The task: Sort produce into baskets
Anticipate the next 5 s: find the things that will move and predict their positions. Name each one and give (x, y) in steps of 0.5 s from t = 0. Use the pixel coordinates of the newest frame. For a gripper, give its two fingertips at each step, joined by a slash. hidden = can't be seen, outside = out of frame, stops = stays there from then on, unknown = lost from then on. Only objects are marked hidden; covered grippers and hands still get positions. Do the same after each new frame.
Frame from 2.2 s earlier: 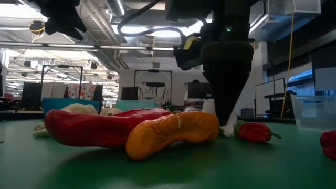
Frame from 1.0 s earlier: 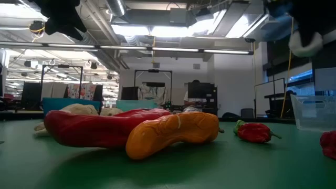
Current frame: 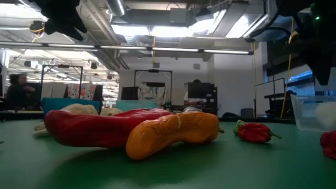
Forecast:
beige ginger piece: (109, 115) (109, 115) (109, 115) (109, 115) (109, 115) (109, 115) (109, 112) (119, 93) (169, 47) (255, 27) (318, 52)
robot's left gripper: (83, 40)/(86, 33) (83, 40)/(86, 33) (83, 41)/(86, 34) (79, 43)/(83, 36) stops
robot's right gripper: (328, 83)/outside (237, 25)/(258, 43) (153, 30)/(169, 46) (111, 62)/(128, 68) (104, 93)/(122, 96) (106, 116)/(123, 116) (112, 118)/(119, 118) (113, 95)/(118, 96) (165, 55)/(167, 57) (262, 14)/(265, 17) outside

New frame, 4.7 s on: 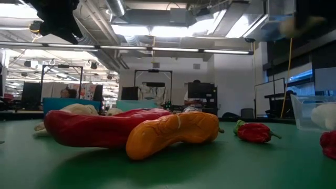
beige ginger piece: (299, 26) (331, 70) (322, 117) stops
robot's right gripper: (303, 30)/(309, 32) outside (299, 63)/(324, 68) (169, 3)/(177, 24) (113, 30)/(124, 41) (105, 77)/(121, 85) (105, 111)/(122, 114) (117, 119)/(134, 120) (114, 118)/(130, 117) (117, 122)/(125, 122) (109, 94)/(117, 96)

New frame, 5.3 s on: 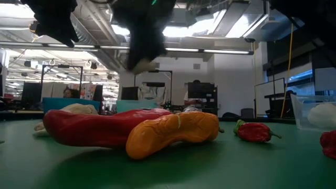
small beige ginger piece: (143, 66) (220, 4) hidden hidden hidden hidden hidden hidden hidden hidden hidden
robot's right gripper: (133, 65)/(138, 69) (226, 7)/(226, 13) (331, 60)/outside outside (244, 45)/(262, 60) (147, 16)/(158, 36) (82, 29)/(98, 48) (73, 73)/(90, 84) (70, 100)/(88, 106) (73, 121)/(91, 124) (73, 117)/(88, 119)

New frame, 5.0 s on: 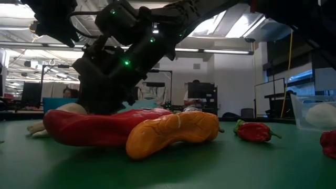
knobbly beige ginger root: (76, 118) (73, 103) (133, 68) (208, 58) (281, 66) (324, 83) (323, 107) (323, 115) stops
robot's right gripper: (73, 117)/(88, 119) (71, 102)/(81, 107) (135, 63)/(138, 69) (237, 41)/(237, 46) (325, 54)/outside (331, 81)/outside (317, 98)/outside (288, 54)/(311, 61) outside/(180, 2) outside/(112, 13) (47, 8)/(62, 28)

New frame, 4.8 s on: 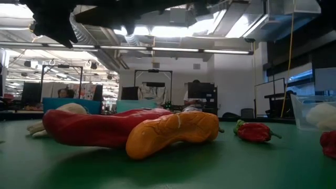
long beige ginger root: (59, 119) (59, 119) (59, 119) (58, 119) (57, 117) (67, 106) (143, 84) (219, 62) (279, 45) hidden hidden
robot's left gripper: (72, 48)/(77, 44) (72, 48)/(77, 44) (72, 48)/(77, 44) (72, 48)/(77, 44) (69, 59)/(74, 56) (71, 58)/(76, 54) (70, 58)/(76, 55) (70, 57)/(75, 54) (71, 57)/(76, 54) (73, 56)/(78, 52) (74, 55)/(79, 51)
robot's right gripper: outside/(76, 17) (54, 49)/(66, 59) (55, 103)/(66, 104) (63, 121)/(74, 120) (64, 125)/(75, 124) (56, 108)/(64, 111) (80, 66)/(85, 74) (214, 32)/(211, 40) (314, 48)/(317, 50) outside outside

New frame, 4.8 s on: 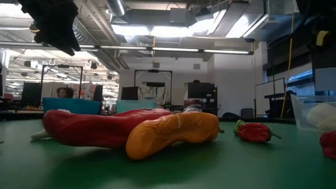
white garlic bulb with stem: (55, 126) (55, 126) (55, 126) (55, 126) (55, 126) (55, 126) (55, 126) (55, 126) (59, 105) (107, 64) (185, 40)
long red pepper: (105, 129) (105, 129) (105, 129) (105, 129) (105, 129) (105, 129) (110, 129) (124, 130) (127, 131) stops
orange pepper: (171, 132) (171, 132) (171, 132) (171, 132) (171, 132) (171, 132) (175, 133) (178, 133) stops
robot's right gripper: outside outside outside outside/(118, 10) (57, 31)/(67, 52) (40, 97)/(53, 102) (39, 131)/(54, 128) (45, 137)/(57, 133) (45, 122)/(56, 123) (89, 60)/(96, 68) (178, 42)/(177, 50)

